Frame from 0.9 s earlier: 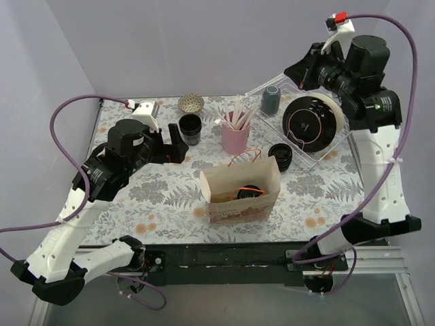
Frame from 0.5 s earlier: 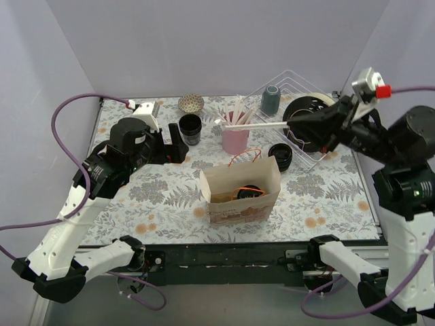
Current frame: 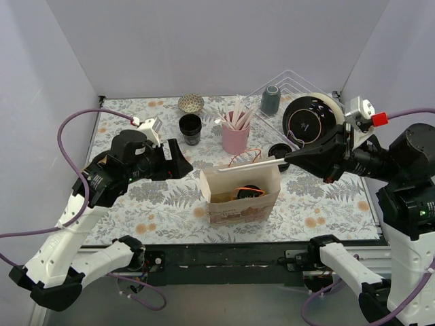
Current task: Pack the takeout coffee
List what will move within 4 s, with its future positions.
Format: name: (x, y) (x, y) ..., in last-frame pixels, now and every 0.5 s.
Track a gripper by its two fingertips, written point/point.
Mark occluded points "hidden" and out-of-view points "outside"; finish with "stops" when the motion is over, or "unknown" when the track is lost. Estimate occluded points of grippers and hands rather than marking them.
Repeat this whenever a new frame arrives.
white wrapped straw: (253, 165) (255, 174) (259, 175) (259, 176) (254, 177) (245, 178) (225, 184) (219, 185) (218, 185)
robot's left gripper: (171, 168)/(192, 167) (195, 184)/(196, 184) (206, 180)/(207, 180) (206, 175)/(207, 175) (191, 164)/(204, 164) (185, 158)/(202, 158) (176, 156)/(195, 156) (182, 147)/(204, 151) (189, 147)/(206, 154)
robot's right gripper: (285, 154)/(285, 154) (283, 158)/(283, 158) (281, 156)/(281, 156) (281, 155)/(281, 155) (278, 154)/(278, 154) (264, 158)/(264, 158) (228, 167)/(235, 162) (235, 158)/(255, 147) (256, 162)/(275, 153)

